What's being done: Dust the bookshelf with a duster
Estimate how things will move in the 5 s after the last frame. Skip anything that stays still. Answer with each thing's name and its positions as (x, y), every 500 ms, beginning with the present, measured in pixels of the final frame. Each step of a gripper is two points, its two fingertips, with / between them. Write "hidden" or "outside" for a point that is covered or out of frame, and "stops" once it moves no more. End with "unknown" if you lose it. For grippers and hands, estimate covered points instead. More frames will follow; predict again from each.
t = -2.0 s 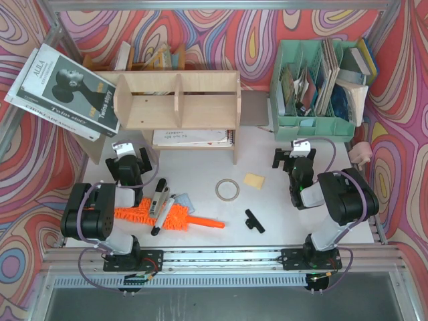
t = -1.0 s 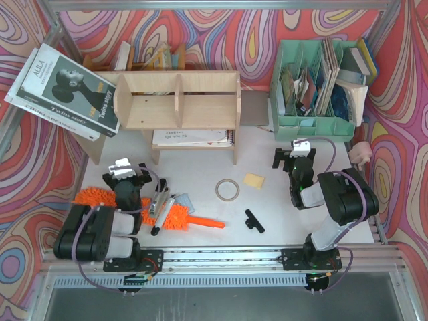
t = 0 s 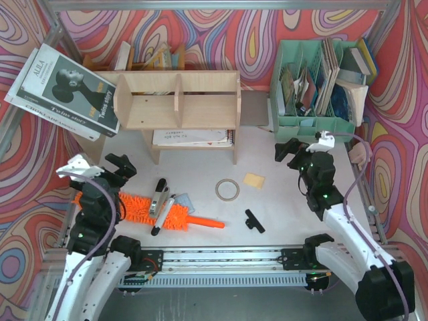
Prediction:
grey and black stapler: (158, 197) (158, 197) (158, 197) (158, 197) (158, 197) (158, 197) (158, 197) (154, 197) (146, 192) (140, 187) (142, 184)
robot's left gripper: (101, 170)/(123, 156) (116, 184)/(140, 173) (140, 199)/(163, 190) (145, 200)/(167, 191) (152, 197)/(168, 191) (156, 197)/(166, 193) (156, 197)/(163, 194) (152, 196)/(158, 194) (142, 190)/(148, 187) (138, 186)/(143, 182) (140, 183)/(143, 178)
robot's right gripper: (277, 144)/(297, 149) (267, 167)/(286, 170) (261, 177)/(280, 178) stops

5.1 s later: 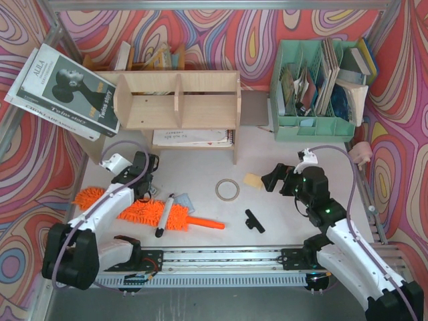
white marker with black ends: (165, 215) (165, 215) (165, 215) (165, 215) (165, 215) (165, 215) (165, 215) (165, 215) (164, 214) (163, 213) (169, 206)
robot's left gripper: (139, 183)/(143, 178) (137, 182)/(141, 177) (132, 182)/(142, 169) (140, 194)/(156, 182) (157, 207)/(174, 200) (161, 207)/(175, 203) (161, 210)/(172, 207) (164, 210)/(173, 207) (165, 209)/(172, 207) (163, 208)/(170, 206) (159, 200)/(165, 197)

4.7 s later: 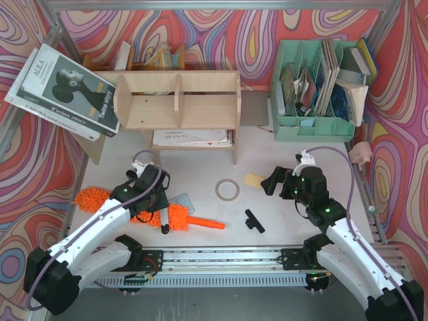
white marker with black ends: (163, 213) (174, 200) (184, 188) (206, 189) (210, 194) stops
robot's left gripper: (161, 205)/(168, 203) (160, 195)/(166, 191) (179, 184)/(183, 179) (202, 184)/(207, 180) (204, 189)/(213, 182) (188, 181)/(205, 170) (148, 205)/(166, 190) (144, 215)/(161, 199) (146, 219)/(163, 204) (146, 219)/(161, 203) (128, 213)/(136, 194)
robot's right gripper: (262, 183)/(281, 184) (262, 183)/(281, 184) (262, 182)/(281, 183) (263, 181)/(282, 182) (262, 182)/(281, 183) (254, 184)/(272, 181) (222, 216)/(236, 199) (201, 231)/(210, 208) (195, 232)/(202, 212) (194, 229)/(198, 218) (191, 227)/(192, 221)

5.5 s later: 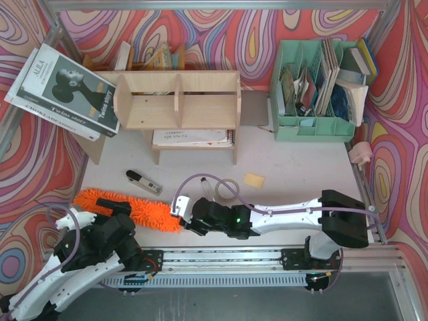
orange fluffy duster: (139, 211) (135, 208) (129, 204) (120, 198) (113, 195) (108, 196) (108, 195) (106, 197) (107, 204) (116, 203) (126, 184)
robot's left gripper: (117, 225)/(127, 204) (119, 223)/(132, 205) (138, 211)/(145, 198) (139, 197)/(140, 196) (131, 199)/(132, 197) (128, 200)/(129, 197) (130, 199)/(131, 196) (130, 199)/(131, 196) (122, 208)/(124, 194) (86, 201)/(98, 185) (72, 186)/(93, 174)
robot's right gripper: (185, 225)/(187, 219) (179, 224)/(182, 218) (176, 227)/(179, 221) (173, 226)/(176, 220) (162, 229)/(168, 216) (160, 233)/(168, 217) (163, 231)/(168, 219) (163, 228)/(166, 221) (167, 230)/(170, 223) (182, 227)/(184, 220) (192, 208)/(193, 201)

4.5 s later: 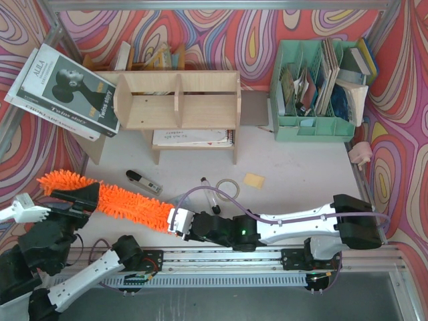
orange fluffy duster: (116, 203) (126, 183) (118, 165) (105, 148) (99, 137) (99, 131) (100, 125) (118, 143) (106, 129) (126, 144) (100, 129)
robot's left gripper: (85, 200)/(97, 183) (71, 186)/(91, 174) (69, 181)/(93, 173) (92, 173)/(117, 171) (90, 174)/(116, 171) (77, 180)/(102, 169) (75, 181)/(99, 169) (76, 182)/(100, 169) (73, 185)/(97, 171) stops
robot's right gripper: (183, 227)/(185, 220) (192, 206)/(194, 200) (189, 177)/(191, 171) (176, 162)/(178, 155) (176, 156)/(178, 150) (185, 163)/(187, 157) (176, 149)/(179, 142) (189, 163)/(191, 157) (181, 154)/(183, 148) (195, 166)/(197, 160) (175, 157)/(178, 150)

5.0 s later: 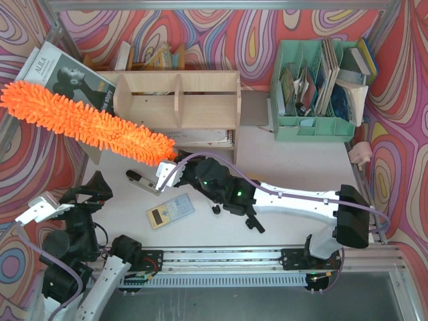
orange fluffy duster: (98, 128) (135, 150) (140, 149) (105, 136) (101, 129) (95, 132) (96, 134) (101, 137) (103, 139) stops
robot's right gripper: (175, 157)/(178, 150) (200, 172)/(202, 166) (206, 176)/(208, 170) (164, 175)/(169, 168) (148, 184)/(153, 179) (135, 193)/(141, 188) (136, 196)/(142, 192) (129, 206)/(135, 202) (136, 201)/(142, 198) (133, 205)/(139, 201) (133, 204)/(139, 201)

